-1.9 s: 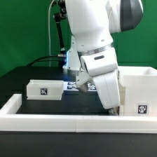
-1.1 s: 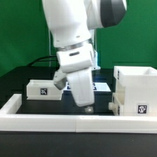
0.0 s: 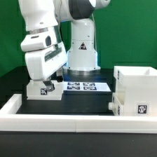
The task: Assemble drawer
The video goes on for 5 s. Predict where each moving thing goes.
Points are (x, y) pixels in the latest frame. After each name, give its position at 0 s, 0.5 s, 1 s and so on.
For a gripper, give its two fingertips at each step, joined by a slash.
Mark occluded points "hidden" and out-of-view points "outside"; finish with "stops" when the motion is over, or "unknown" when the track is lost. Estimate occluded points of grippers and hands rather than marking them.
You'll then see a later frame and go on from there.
small white drawer with knob: (45, 90) (45, 90) (45, 90) (45, 90) (45, 90) (45, 90) (45, 90) (49, 89) (59, 85) (64, 84) (67, 86)
gripper: (51, 90)/(58, 83) (48, 90)/(61, 82) (43, 82)/(62, 77) (43, 82)/(64, 78) (50, 88)/(70, 85) (49, 93)/(69, 91) (55, 93)/(63, 92) (60, 92)/(62, 91) (75, 85)/(76, 85) (78, 83)/(79, 83) (75, 86)/(76, 86)

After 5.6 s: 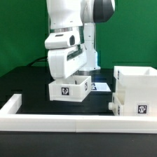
small white drawer with knob: (70, 89) (84, 90) (92, 91) (95, 91) (98, 91) (100, 91) (102, 91) (103, 91) (106, 92) (108, 93) (109, 92)
gripper: (73, 87)/(74, 86) (82, 88)/(82, 88) (84, 90)/(84, 89) (92, 90)/(92, 89) (92, 90)/(92, 89) (96, 90)/(96, 89) (96, 90)/(96, 89) (96, 90)/(96, 89) (98, 90)/(98, 90) (100, 91)/(100, 91) (102, 91)/(101, 90)

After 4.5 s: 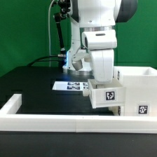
small white drawer with knob: (108, 93) (109, 92) (111, 92) (111, 92) (111, 92) (111, 92) (111, 92) (111, 92) (113, 92) (118, 91) (118, 91)
gripper: (100, 91)/(100, 91) (102, 91)/(101, 90) (105, 90)/(105, 90) (104, 92)/(104, 89) (105, 93)/(103, 86) (101, 81)/(100, 74) (92, 78)/(90, 72) (86, 88)/(84, 80) (90, 96)/(89, 87) (97, 97)/(96, 87) (95, 98)/(95, 87)

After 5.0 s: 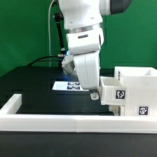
small white drawer with knob: (118, 91) (118, 91) (121, 92) (122, 91) (122, 91) (121, 91) (123, 91) (124, 91) (126, 90) (131, 90) (135, 90)
gripper: (95, 98)/(95, 87) (95, 97)/(93, 87) (99, 96)/(96, 87) (102, 96)/(99, 86) (102, 95)/(100, 87) (99, 95)/(97, 87) (102, 98)/(98, 89) (104, 95)/(101, 87) (102, 96)/(100, 88) (102, 96)/(100, 89) (113, 96)/(109, 89)

